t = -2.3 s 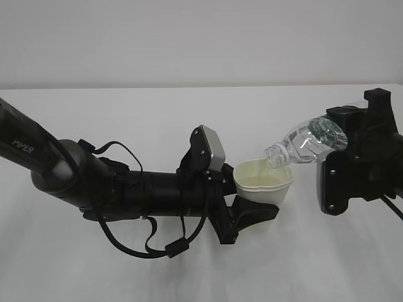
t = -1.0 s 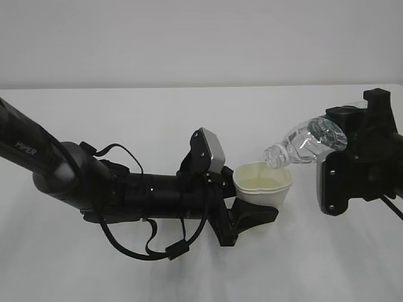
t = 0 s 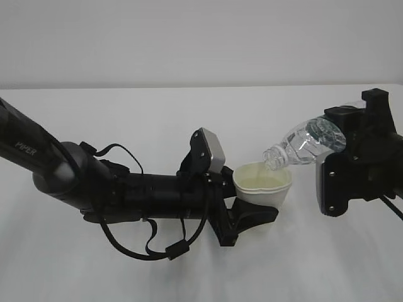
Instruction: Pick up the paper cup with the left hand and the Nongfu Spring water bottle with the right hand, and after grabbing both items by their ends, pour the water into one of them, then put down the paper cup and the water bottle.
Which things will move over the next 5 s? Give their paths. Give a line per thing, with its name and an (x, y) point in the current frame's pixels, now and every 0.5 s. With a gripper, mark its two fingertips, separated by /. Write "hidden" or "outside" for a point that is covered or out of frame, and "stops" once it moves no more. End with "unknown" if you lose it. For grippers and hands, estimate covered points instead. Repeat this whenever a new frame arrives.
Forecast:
white paper cup: (261, 194) (261, 194) (261, 194) (261, 194) (261, 193) (261, 193) (261, 192) (260, 186) (260, 181) stops
clear water bottle with green label: (324, 135) (324, 135) (324, 135) (324, 135) (324, 132) (324, 129) (324, 126) (341, 111) (357, 96) (369, 89) (354, 109)
robot's left gripper: (266, 193)/(277, 214) (266, 193)/(277, 214) (266, 193)/(277, 214) (266, 193)/(277, 214) (266, 193)/(277, 214) (266, 193)/(277, 213) (265, 192)/(277, 212) (265, 190)/(277, 209) (265, 180)/(278, 198) (264, 179)/(276, 199) (263, 176)/(275, 196)
robot's right gripper: (329, 137)/(329, 112) (329, 137)/(328, 113) (329, 137)/(328, 113) (329, 137)/(328, 113) (329, 137)/(328, 113) (330, 137)/(332, 112) (326, 136)/(337, 112) (331, 114)/(354, 93) (335, 113)/(363, 99) (339, 109)/(367, 101) (324, 151)/(349, 146)

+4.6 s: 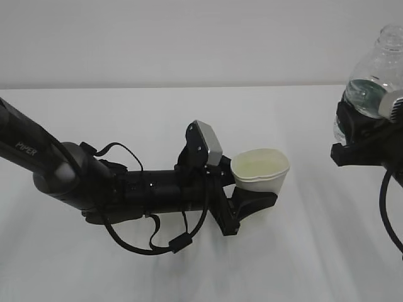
white paper cup: (259, 180) (258, 179) (258, 178) (258, 178) (258, 178) (258, 178) (258, 178) (258, 178) (258, 178) (256, 179) (248, 170)
clear water bottle with green label: (372, 89) (348, 116) (329, 135) (321, 141) (319, 143) (318, 145) (318, 146) (315, 150) stops
robot's left gripper: (264, 179)/(276, 198) (262, 176)/(275, 196) (262, 177)/(275, 196) (262, 177)/(275, 196) (262, 177)/(275, 196) (262, 177)/(275, 196) (262, 177)/(275, 196) (262, 177)/(275, 196) (262, 176)/(275, 196) (262, 176)/(275, 196) (253, 171)/(266, 190)
robot's right gripper: (340, 109)/(369, 102) (321, 157)/(345, 152) (305, 149)/(328, 146) (298, 156)/(319, 155) (298, 156)/(319, 155) (298, 158)/(319, 157) (296, 160)/(319, 159) (288, 161)/(320, 158) (293, 165)/(326, 161) (304, 177)/(340, 171) (322, 170)/(358, 165)

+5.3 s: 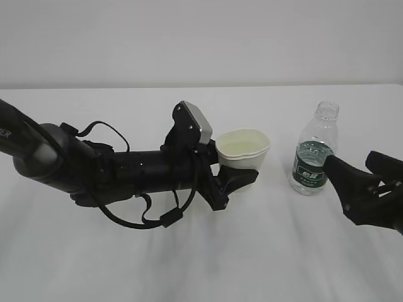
white paper cup: (241, 159) (218, 150) (154, 137) (122, 147) (98, 150) (88, 148) (84, 140) (90, 152) (94, 154) stops
robot's left gripper: (244, 159)/(258, 176) (220, 148)/(234, 162) (157, 139)/(171, 148) (125, 147)/(140, 156) (100, 150)/(118, 156) (88, 149)/(108, 155) (86, 141)/(105, 146) (91, 153)/(109, 158) (95, 155)/(113, 160) (93, 154)/(116, 161) (92, 154)/(118, 162)
robot's right gripper: (326, 163)/(362, 159) (325, 164)/(362, 159) (325, 164)/(362, 159) (327, 163)/(364, 159) (326, 166)/(362, 162) (322, 173)/(357, 168) stops

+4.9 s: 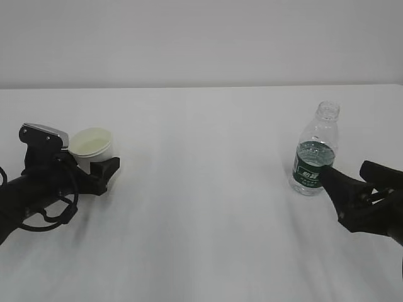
robot's left gripper: (92, 153)/(118, 161) (86, 169)/(114, 177) (72, 175)/(101, 181) (55, 176)/(85, 180) (37, 132)/(67, 133) outside/(18, 72) outside outside outside stops
robot's right gripper: (321, 173)/(357, 169) (321, 173)/(357, 169) (324, 186)/(360, 180) (337, 162)/(374, 156) (358, 127)/(397, 125) (367, 60)/outside outside outside stops

